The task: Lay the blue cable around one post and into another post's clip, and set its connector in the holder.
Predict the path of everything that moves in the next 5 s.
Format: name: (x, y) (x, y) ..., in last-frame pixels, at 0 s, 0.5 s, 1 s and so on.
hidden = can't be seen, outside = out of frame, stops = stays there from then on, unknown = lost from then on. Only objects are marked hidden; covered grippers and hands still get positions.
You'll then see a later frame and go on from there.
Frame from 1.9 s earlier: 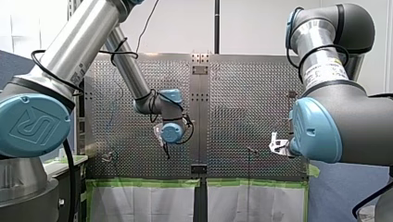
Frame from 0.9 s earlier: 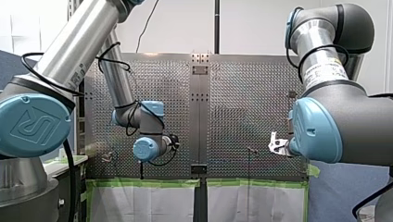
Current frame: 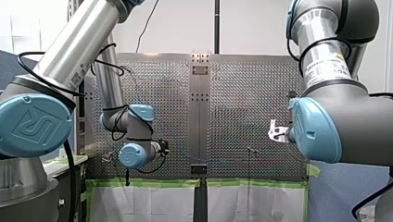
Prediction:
thin blue cable: (189, 149) (196, 144) (200, 136) (202, 131) (204, 127) (206, 128) stops
robot's right gripper: (287, 137) (278, 118) (279, 99) (284, 85) (292, 92) (297, 91) (295, 91) (292, 98) (291, 97) (294, 95) (294, 94)

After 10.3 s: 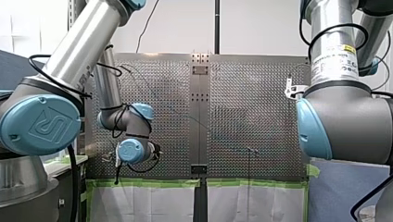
robot's left gripper: (157, 152) (156, 152) (156, 152) (156, 151) (150, 146) (146, 148) stops

